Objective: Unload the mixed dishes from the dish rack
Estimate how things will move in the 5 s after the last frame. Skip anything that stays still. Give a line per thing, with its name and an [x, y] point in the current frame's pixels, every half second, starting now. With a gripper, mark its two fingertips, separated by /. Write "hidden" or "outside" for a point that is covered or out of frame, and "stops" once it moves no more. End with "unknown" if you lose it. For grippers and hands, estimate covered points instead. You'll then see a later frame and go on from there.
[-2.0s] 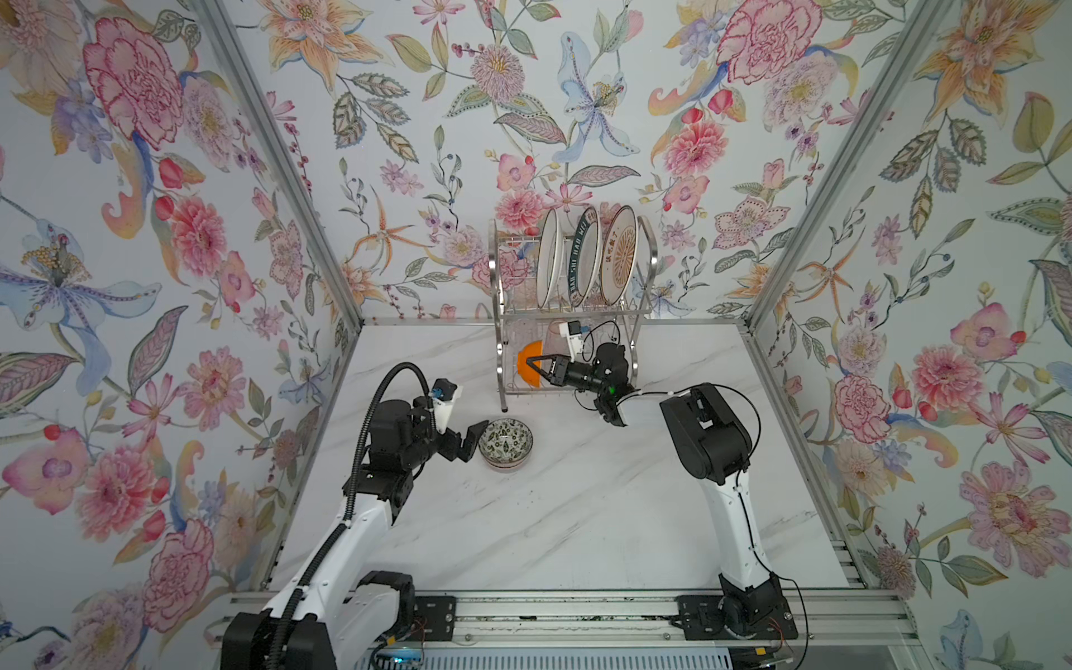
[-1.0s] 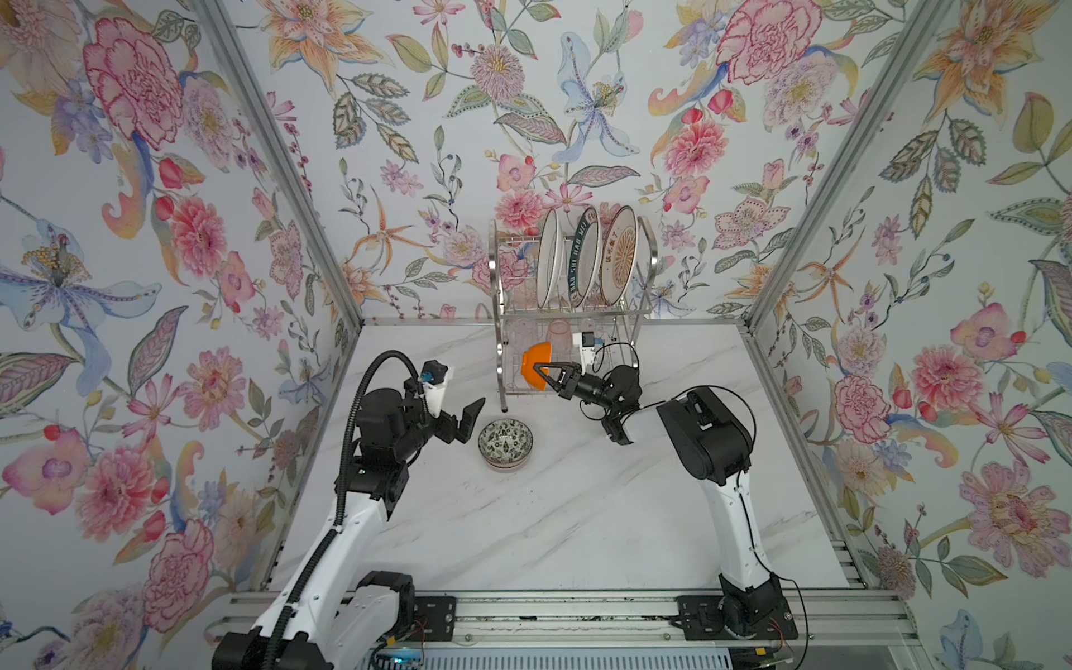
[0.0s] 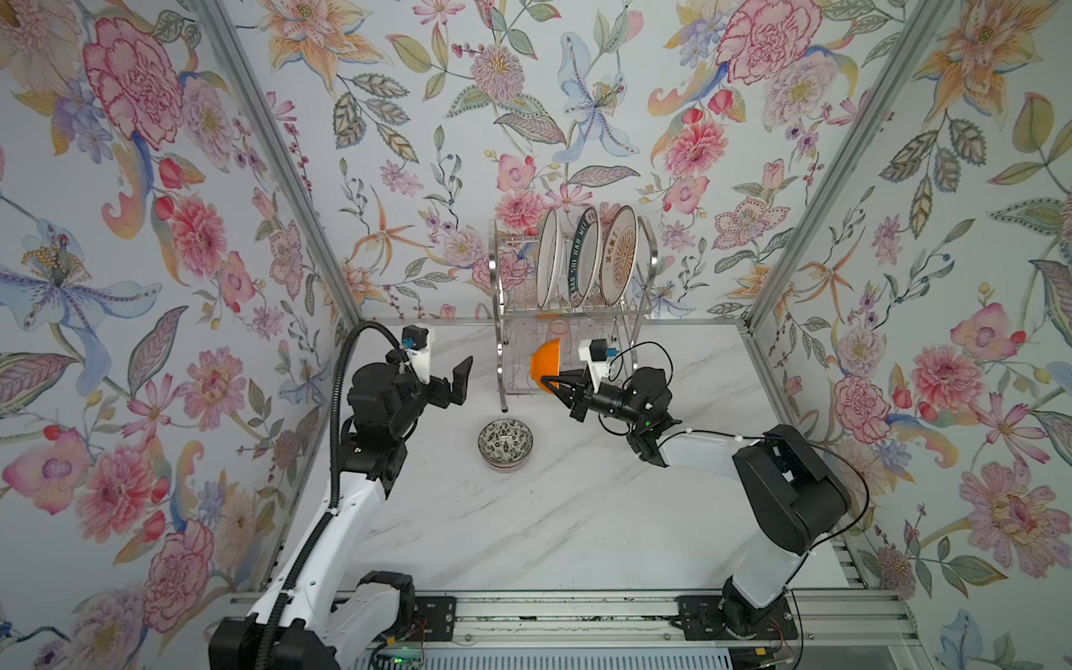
orange bowl with white inside: [546, 363] [529, 396] [513, 420] [507, 431] [504, 437] stops
robot's left gripper: [426, 345]/[471, 359] [409, 338]/[454, 343] [396, 345]/[441, 345] [397, 357]/[441, 355] [397, 359]/[441, 357] [398, 360]/[441, 357] [398, 362]/[441, 360] [399, 362]/[442, 360] [398, 361]/[441, 360] [396, 337]/[442, 340] [447, 303]/[494, 324]
robot's right gripper: [542, 378]/[543, 376] [523, 417]/[524, 414] [506, 443]/[507, 440] [500, 446]/[501, 443] [497, 452]/[497, 449] [497, 456]/[498, 452] [495, 458]/[498, 448] [493, 461]/[500, 445] [488, 458]/[500, 433] [509, 425]/[536, 395] [555, 398]/[593, 374]

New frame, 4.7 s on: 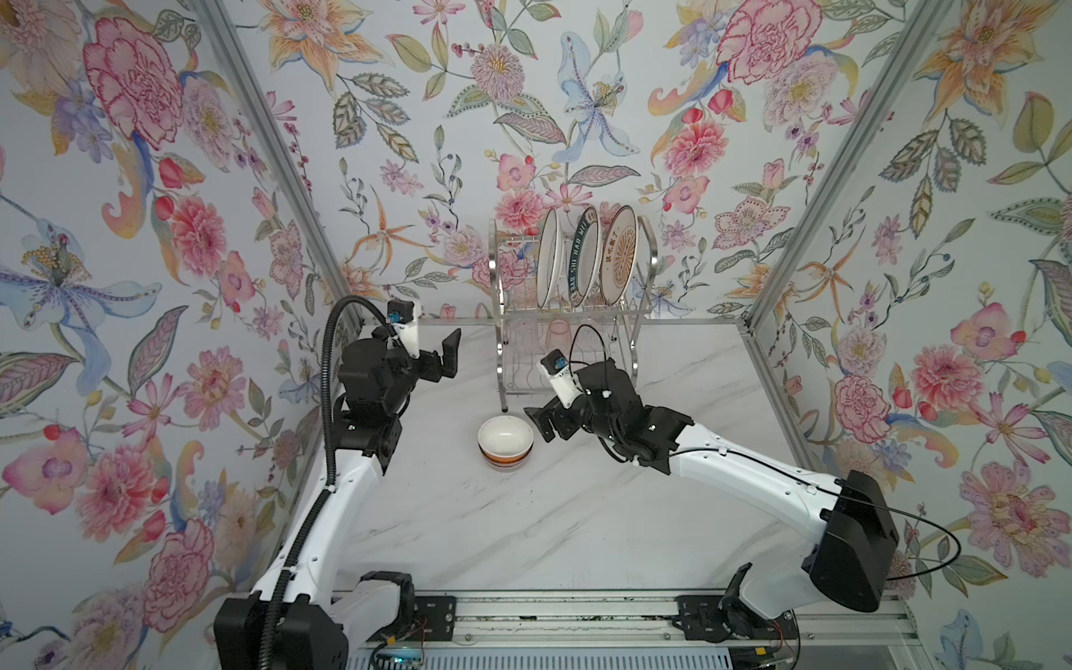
robot's left gripper: [412, 321]/[459, 332] [474, 299]/[520, 325] [523, 278]/[560, 301] [541, 268]/[569, 283] [546, 265]/[568, 275] [549, 266]/[564, 273] stops
robot's right gripper: [526, 410]/[560, 380] [575, 397]/[614, 377] [597, 385]/[637, 367] [608, 378]/[649, 361] [612, 376]/[652, 360] [610, 378]/[650, 362] stops

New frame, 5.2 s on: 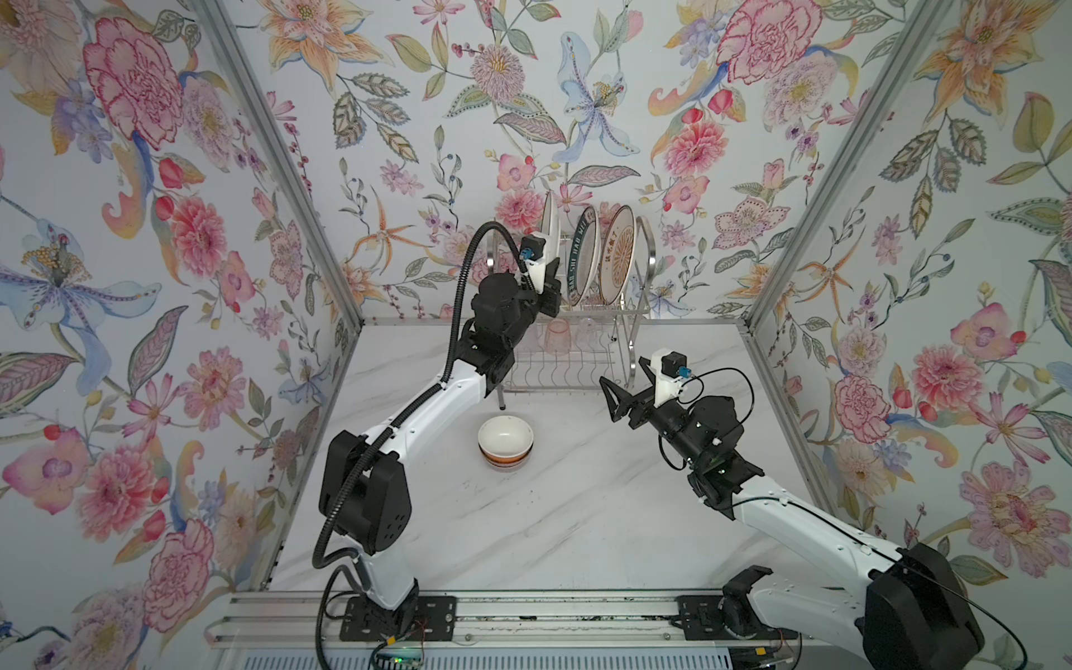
white plate with thin black rim: [549, 240] [546, 229] [543, 296] [534, 379] [551, 406] [559, 409] [567, 413] [568, 413] [581, 411] [614, 419] [619, 439]
robot's left gripper: [554, 258]/[558, 259] [548, 259]/[552, 261] [533, 332]/[536, 336] [526, 411]/[528, 415] [550, 437]/[550, 441] [557, 444]/[556, 447] [564, 443]/[563, 446] [563, 443]/[562, 446] [564, 424]/[560, 453] [545, 410]/[553, 452] [503, 359]/[538, 401]
robot's right gripper: [602, 378]/[639, 360] [603, 378]/[640, 361] [618, 379]/[654, 370] [635, 382]/[666, 388] [630, 386]/[656, 396] [611, 392]/[630, 401] [598, 404]/[609, 410] [598, 410]/[600, 411] [604, 408]/[605, 409] [652, 409]/[654, 410] [652, 441]/[654, 442]

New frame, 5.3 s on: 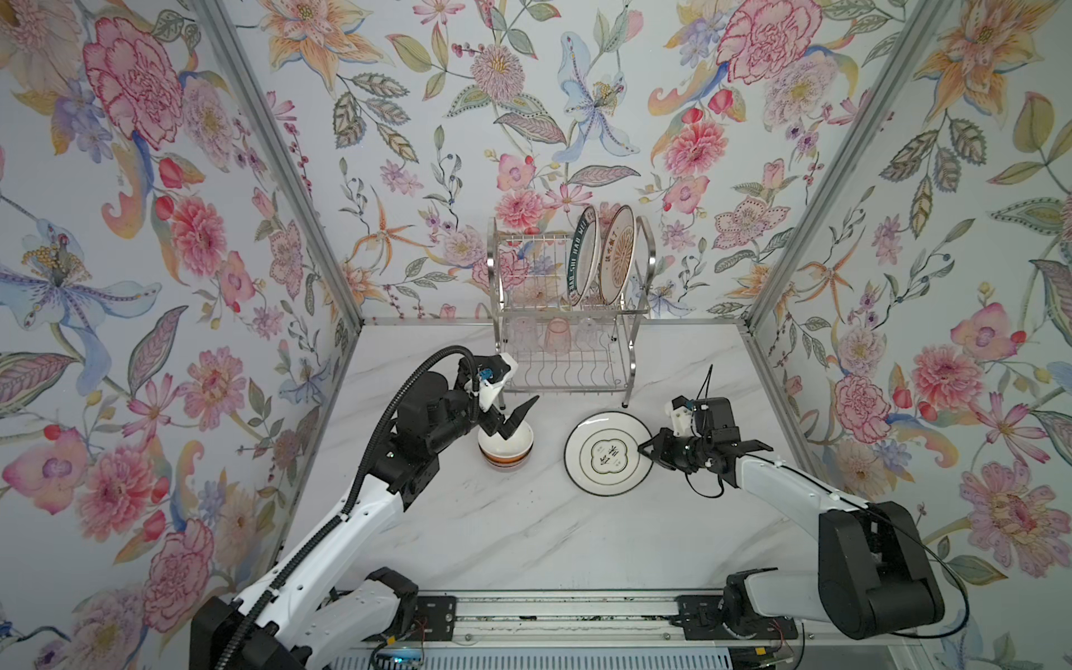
robot's left gripper: [503, 359]/[537, 398] [511, 369]/[543, 405] [512, 361]/[545, 396] [512, 359]/[545, 393] [515, 325]/[552, 359] [532, 294]/[569, 321] [568, 278]/[596, 297] [584, 268]/[603, 278] stops
robot's right gripper: [639, 449]/[641, 450] [631, 451]/[632, 452] [631, 451]/[634, 454] [631, 445]/[647, 458] [638, 412]/[672, 423] [629, 393]/[670, 387] [630, 384]/[673, 375] [646, 381]/[689, 375] stops

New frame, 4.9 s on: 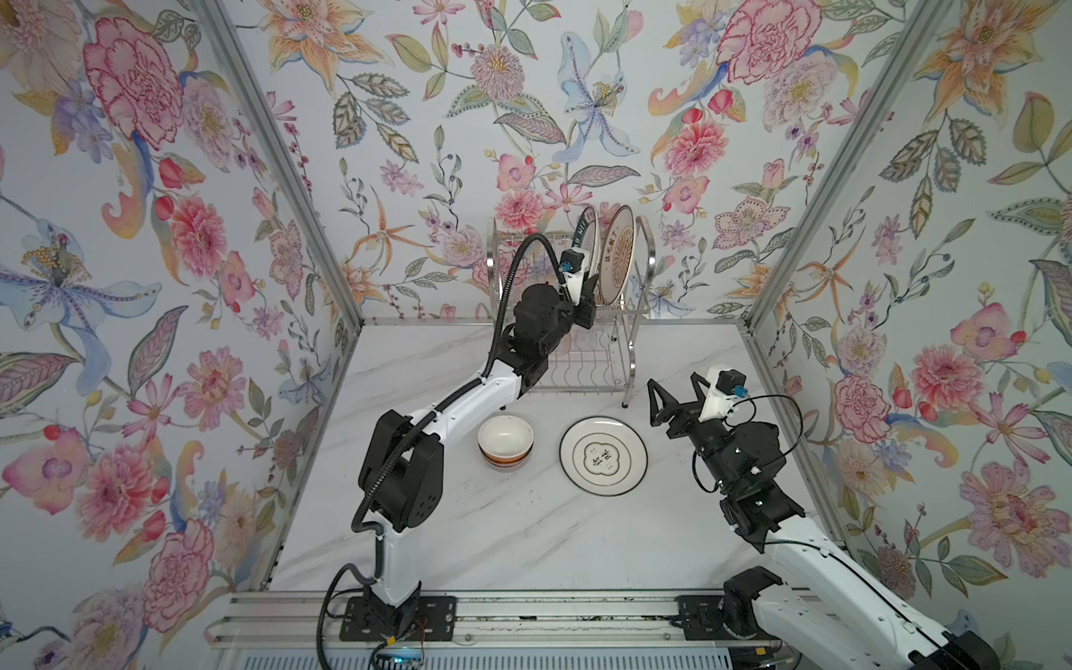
plate with green lettered rim: [583, 256] [583, 255] [583, 255] [585, 240] [581, 236] [571, 265] [563, 338] [549, 379] [568, 400] [579, 408] [584, 410]
robot's left gripper: [589, 273]/[597, 276] [591, 272]/[594, 273] [590, 271]/[594, 272] [593, 264]/[596, 266] [584, 248]/[587, 250] [566, 302]/[569, 305] [561, 377]/[563, 381] [550, 414]/[551, 418] [563, 434]/[562, 437] [574, 444]/[573, 447] [577, 441]/[576, 444]
robot's right gripper: [651, 381]/[692, 376] [647, 382]/[687, 377] [638, 387]/[676, 381] [635, 388]/[673, 380] [635, 383]/[673, 376] [643, 381]/[679, 378] [656, 381]/[689, 389] [657, 388]/[683, 401] [642, 388]/[658, 401] [619, 397]/[632, 406] [615, 404]/[622, 410]

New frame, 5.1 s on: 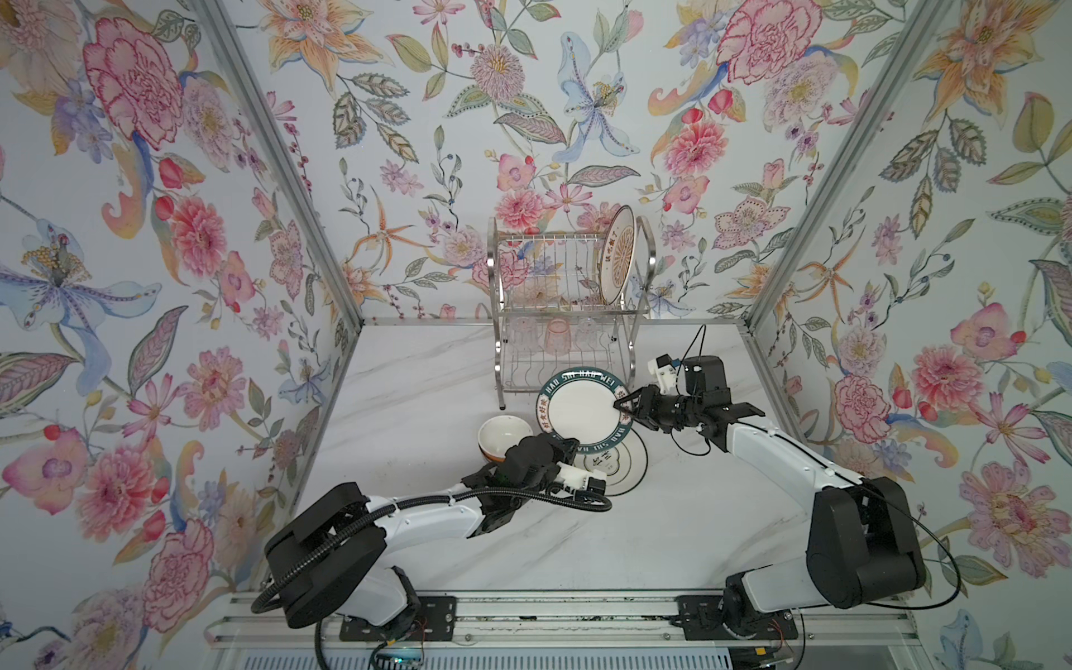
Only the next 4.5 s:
plate with green lettered rim: [585, 410] [585, 410] [611, 404] [624, 426] [620, 445] [615, 452] stops
robot's left gripper: [577, 441]/[576, 444] [578, 441]/[577, 444] [578, 409]/[579, 447] [537, 377]/[560, 423] [531, 383]/[555, 427] [529, 393]/[552, 436] [528, 389]/[552, 432] [529, 387]/[552, 431] [530, 384]/[554, 428] [528, 375]/[553, 418]
robot's right gripper: [615, 404]/[621, 410] [616, 407]/[617, 408] [642, 404]/[644, 405] [658, 429]/[659, 430] [650, 443]/[652, 445] [646, 451]/[648, 452] [645, 449]/[647, 451] [643, 450]/[649, 455] [641, 445]/[654, 454] [634, 448]/[648, 457]

